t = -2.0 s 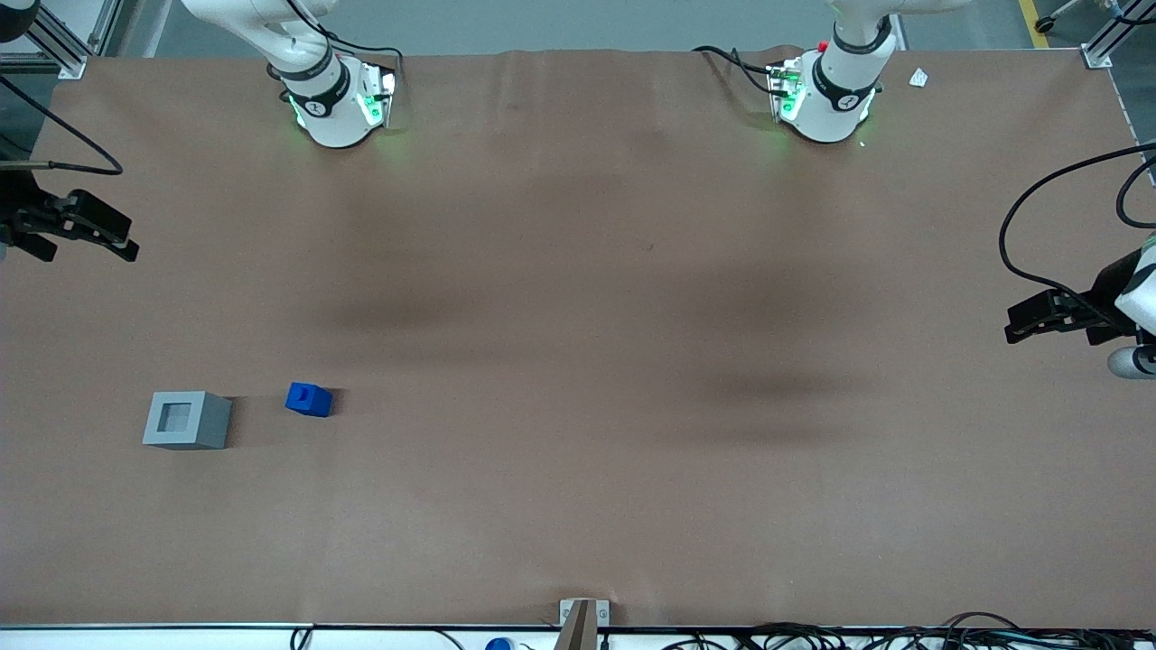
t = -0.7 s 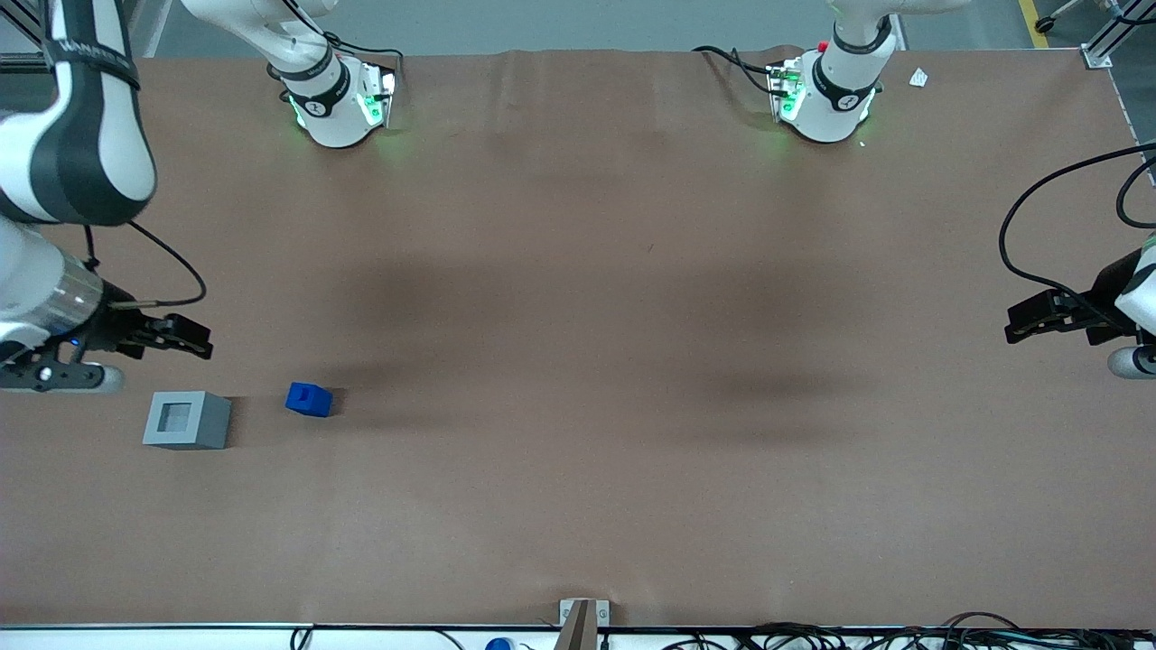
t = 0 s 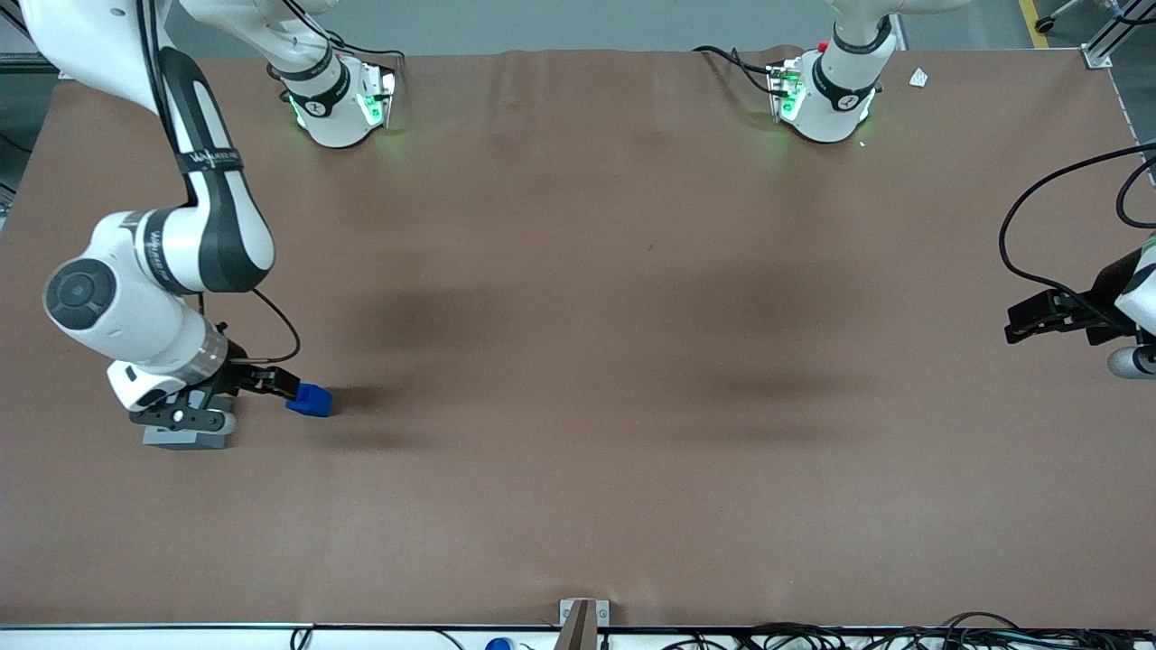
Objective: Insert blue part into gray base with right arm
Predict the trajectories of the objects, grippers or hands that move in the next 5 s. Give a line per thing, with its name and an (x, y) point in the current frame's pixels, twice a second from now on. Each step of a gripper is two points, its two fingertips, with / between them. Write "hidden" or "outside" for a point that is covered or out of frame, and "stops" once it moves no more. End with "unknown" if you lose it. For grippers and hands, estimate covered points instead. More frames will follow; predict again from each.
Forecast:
blue block part: (309, 399) (309, 399) (309, 399) (309, 399) (309, 399) (305, 399) (278, 397) (208, 397) (164, 396) (150, 402) (153, 413)
gripper: (238, 388)/(292, 392) (259, 395)/(310, 400) (272, 392)/(316, 396) (280, 392)/(317, 395) (287, 392)/(313, 395) (287, 393)/(313, 395) (258, 391)/(285, 394) (182, 396)/(212, 396) (128, 395)/(159, 392) (125, 400)/(156, 397) (127, 415)/(157, 414)

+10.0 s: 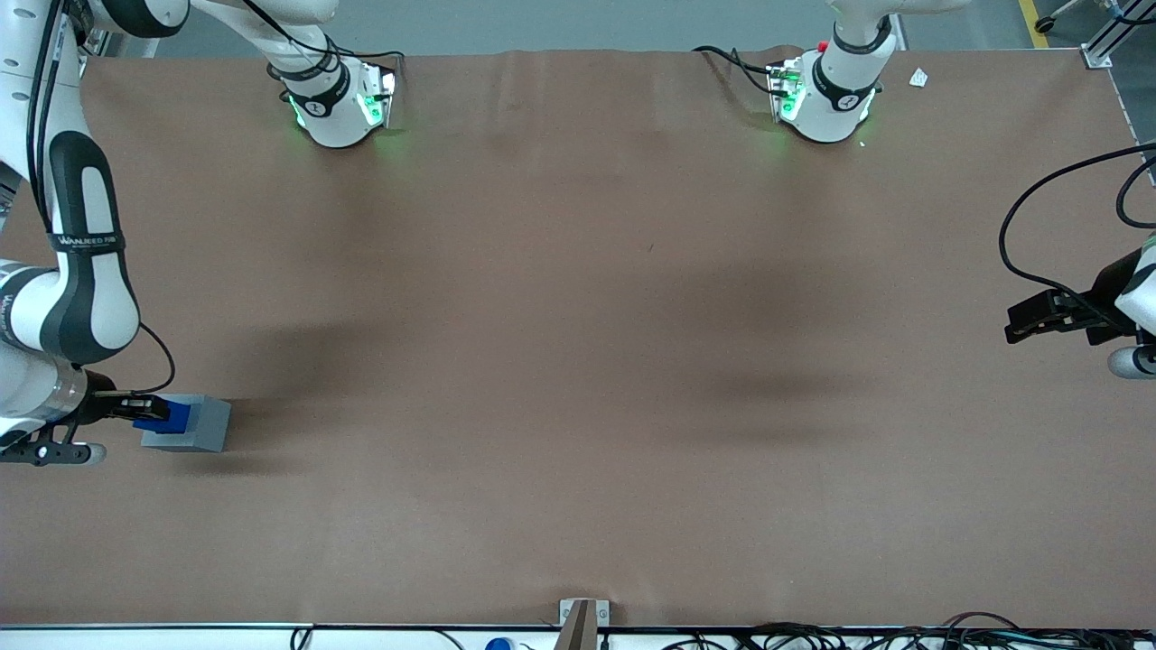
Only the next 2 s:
gripper: (136, 413)/(165, 414) (127, 413)/(172, 414) (120, 416)/(175, 415) (122, 372)/(181, 379) (99, 299)/(167, 304)

